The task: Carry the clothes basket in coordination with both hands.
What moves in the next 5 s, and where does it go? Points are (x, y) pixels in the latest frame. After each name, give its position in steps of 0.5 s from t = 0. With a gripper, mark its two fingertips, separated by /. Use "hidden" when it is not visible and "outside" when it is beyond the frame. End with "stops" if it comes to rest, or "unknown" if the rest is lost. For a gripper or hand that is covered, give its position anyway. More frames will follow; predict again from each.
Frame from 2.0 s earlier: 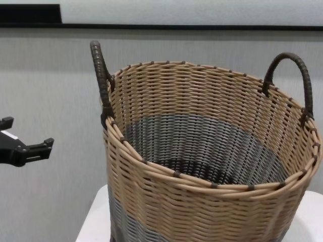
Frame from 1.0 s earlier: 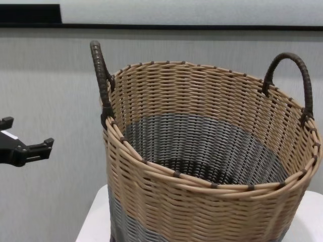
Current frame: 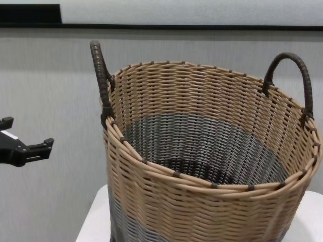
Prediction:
robot's right gripper: outside outside outside outside (313, 81)/outside (303, 82)/outside (303, 86)/outside (291, 86)/outside (271, 84)/(303, 80) (264, 83)/(296, 78) (264, 82)/(296, 77)

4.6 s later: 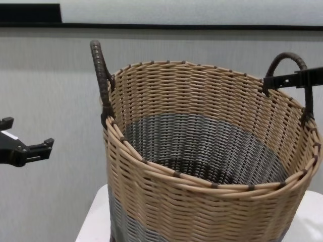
robot's left gripper: (13, 110)/(51, 130) (13, 110)/(51, 130) (10, 105)/(49, 125) outside/(19, 94) outside/(13, 58) (25, 38)/(68, 46) (63, 48)/(105, 55) (78, 55)/(118, 62) (84, 57)/(123, 65) (82, 53)/(119, 63) (76, 52)/(113, 63)

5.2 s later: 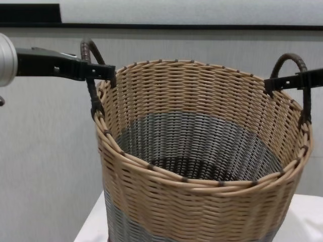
woven clothes basket: (198, 161) (193, 160) (192, 160) (191, 160) (191, 160) (191, 160) (191, 159) (190, 158) (188, 149) (186, 139) (182, 134)
robot's left gripper: (72, 51)/(109, 62) (71, 46)/(108, 56) (77, 43)/(113, 52) (76, 43)/(112, 53) (75, 43)/(111, 53) (79, 45)/(108, 53) (85, 46)/(102, 51) (89, 48)/(95, 49) (92, 37)/(94, 37) (96, 7)/(97, 7) outside
robot's right gripper: (264, 83)/(297, 78) (264, 83)/(297, 78) (264, 83)/(297, 78) (264, 83)/(297, 78) (265, 83)/(296, 78) (268, 82)/(292, 79) (275, 81)/(287, 80) (280, 80)/(284, 79) (281, 67)/(282, 67) (279, 47)/(280, 47) (277, 42)/(279, 42)

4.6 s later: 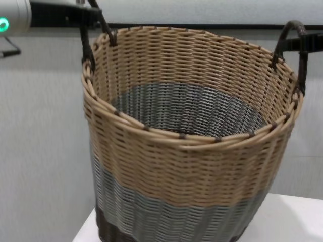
woven clothes basket: (185, 137) (181, 133) (182, 134) (182, 134) (182, 134) (182, 134) (182, 134) (182, 134) (182, 134) (179, 144) (176, 156)
robot's left gripper: (96, 1)/(97, 2) outside outside outside outside outside outside outside outside outside (93, 29)/(94, 30)
robot's right gripper: (279, 45)/(280, 45) (277, 42)/(278, 42) (277, 42)/(278, 42) (277, 43)/(278, 43) (277, 43)/(278, 43) (277, 43)/(278, 43) (277, 43)/(278, 43) (277, 43)/(278, 43) (277, 43)/(278, 43) (274, 48)/(275, 48) (257, 76)/(258, 76)

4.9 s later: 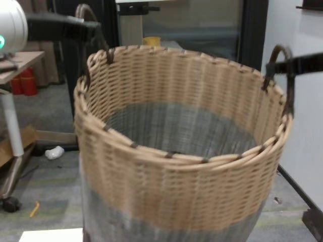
woven clothes basket: (177, 154) (170, 167) (163, 179) (157, 190) (155, 192) (154, 194) (153, 196) stops
robot's left gripper: (94, 22)/(95, 23) (86, 51)/(87, 51) (81, 66)/(82, 67) (78, 83)/(79, 83) (76, 92)/(77, 92) (76, 92)/(77, 92) (74, 89)/(81, 91) (69, 87)/(90, 92) (59, 86)/(92, 95) (41, 86)/(79, 96) (32, 67)/(72, 78)
robot's right gripper: (261, 70)/(262, 69) (244, 97)/(245, 97) (237, 112)/(238, 111) (231, 122)/(232, 121) (229, 126)/(230, 126) (228, 126)/(230, 125) (224, 127)/(232, 125) (217, 128)/(236, 123) (216, 128)/(243, 121) (226, 120)/(254, 113) (236, 99)/(265, 94)

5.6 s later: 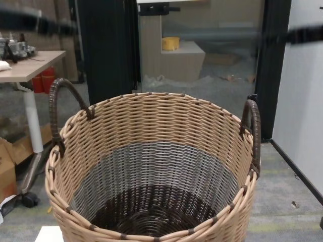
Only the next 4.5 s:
woven clothes basket: (151, 197) (151, 197) (151, 197) (98, 202) hidden hidden hidden hidden hidden hidden
robot's left gripper: (34, 1)/(75, 13) outside outside outside stops
robot's right gripper: (252, 37)/(283, 34) (263, 2)/(295, 3) (261, 6)/(293, 6) (261, 9)/(292, 8) stops

